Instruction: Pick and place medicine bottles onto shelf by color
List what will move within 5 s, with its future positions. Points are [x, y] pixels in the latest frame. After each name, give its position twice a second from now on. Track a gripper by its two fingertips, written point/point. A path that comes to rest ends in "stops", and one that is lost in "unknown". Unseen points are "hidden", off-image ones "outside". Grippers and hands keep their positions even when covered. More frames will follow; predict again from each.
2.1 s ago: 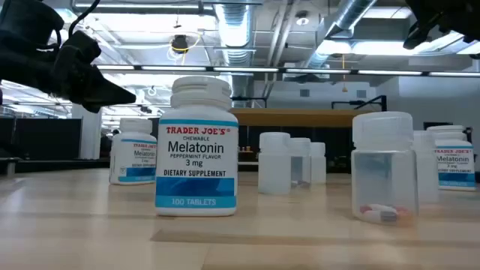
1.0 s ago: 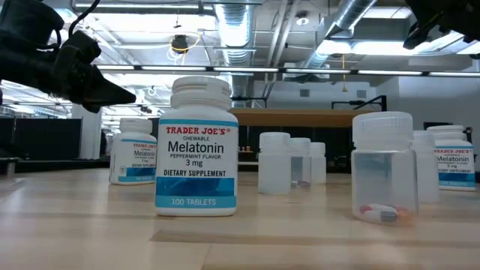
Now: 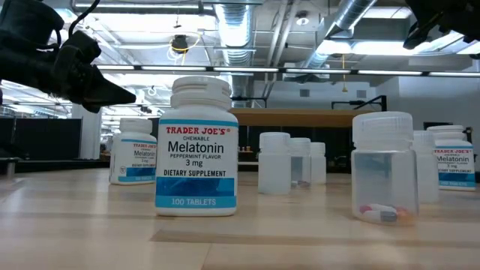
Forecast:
robot's left gripper: [135, 100]/[134, 99] [135, 100]/[134, 99] [135, 100]/[134, 99] [137, 95]/[137, 94] [137, 97]/[137, 96] [140, 87]/[139, 78] [140, 88]/[141, 77] [139, 89]/[141, 78] [138, 91]/[141, 81] stops
robot's right gripper: outside outside outside [383, 5]/[383, 7] outside/[381, 9] outside/[380, 12] [359, 33]/[350, 45] [316, 84]/[313, 88] [306, 117]/[304, 118] [313, 134]/[307, 133] [314, 141]/[307, 139]

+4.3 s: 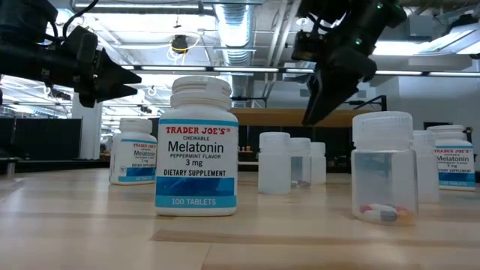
small translucent white bottle: [316, 163] [316, 163] [316, 163] [316, 163] [316, 163] [315, 162] [311, 158] [308, 154] [290, 95] [305, 75] [315, 94]
robot's left gripper: [137, 92]/[141, 82] [137, 92]/[141, 82] [137, 96]/[141, 86] [137, 96]/[141, 86] [137, 97]/[140, 87] [136, 99]/[140, 89] [136, 102]/[140, 93] [136, 102]/[140, 93] [135, 105]/[139, 97] [134, 109]/[138, 102] [134, 109]/[138, 102]
robot's right gripper: [309, 126]/[304, 127] [314, 135]/[307, 134] [312, 144]/[305, 143] [312, 144]/[305, 143] [317, 146]/[309, 144] [314, 162]/[307, 158] [314, 163]/[307, 158] [310, 159]/[307, 156] [284, 90]/[284, 91] [299, 68]/[303, 69] [312, 95]/[318, 96]

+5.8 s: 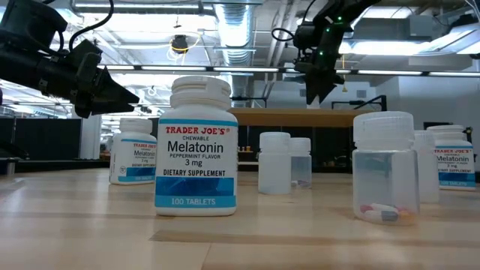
robot's right gripper: [307, 104]/[316, 106] [301, 92]/[310, 94] [291, 67]/[298, 71] [323, 45]/[321, 52] [385, 12]/[376, 26] [369, 36]/[358, 52] [379, 106]/[366, 112] [446, 51]/[430, 68] [417, 34]/[416, 58] [398, 48]/[388, 76] [432, 74]/[414, 98]

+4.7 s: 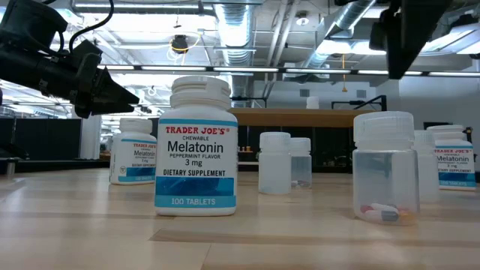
small translucent white bottle: [421, 167] [421, 167] [421, 167] [420, 167] [400, 151] [360, 108] [322, 69] [323, 92] [318, 100] stops
robot's right gripper: [412, 48]/[397, 79] [410, 82]/[397, 99] [420, 123]/[403, 131] [425, 157]/[407, 157] [402, 156]/[394, 156] [361, 87]/[352, 90] [316, 58]/[318, 60] [319, 87]/[325, 88] [312, 95]/[319, 96] [314, 96]/[323, 97] [310, 65]/[319, 68]

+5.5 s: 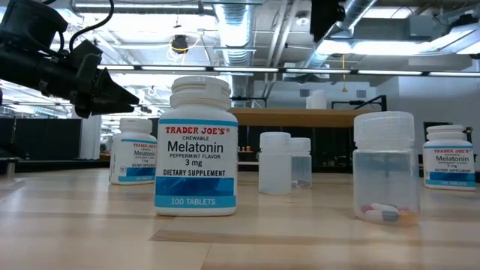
robot's right gripper: [311, 33]/[315, 41] outside [267, 25]/[261, 40] [295, 56]/[291, 65] [274, 51]/[272, 61] [268, 49]/[266, 67] [282, 110]/[274, 115] [275, 125]/[270, 122] [292, 161]/[283, 151] [276, 157]/[271, 149] [277, 156]/[271, 149]

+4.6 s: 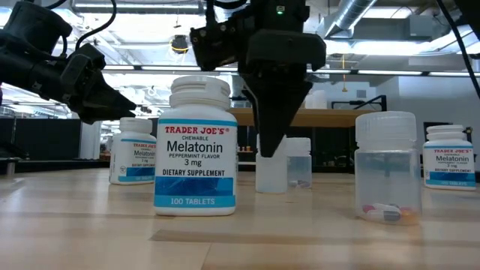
small translucent white bottle: [271, 163] [271, 163] [275, 115] [278, 48] [301, 58] [325, 69] [329, 86] [326, 91] [322, 95] [314, 102] [311, 105]
robot's right gripper: [274, 157]/[268, 149] [277, 156]/[272, 149] [282, 100]/[279, 100] [282, 28]/[285, 32] [296, 29]/[302, 32] [326, 64]/[331, 65] [328, 81]/[333, 82] [323, 86]/[329, 87] [322, 86]/[330, 87] [322, 86]/[331, 87] [307, 81]/[318, 83]

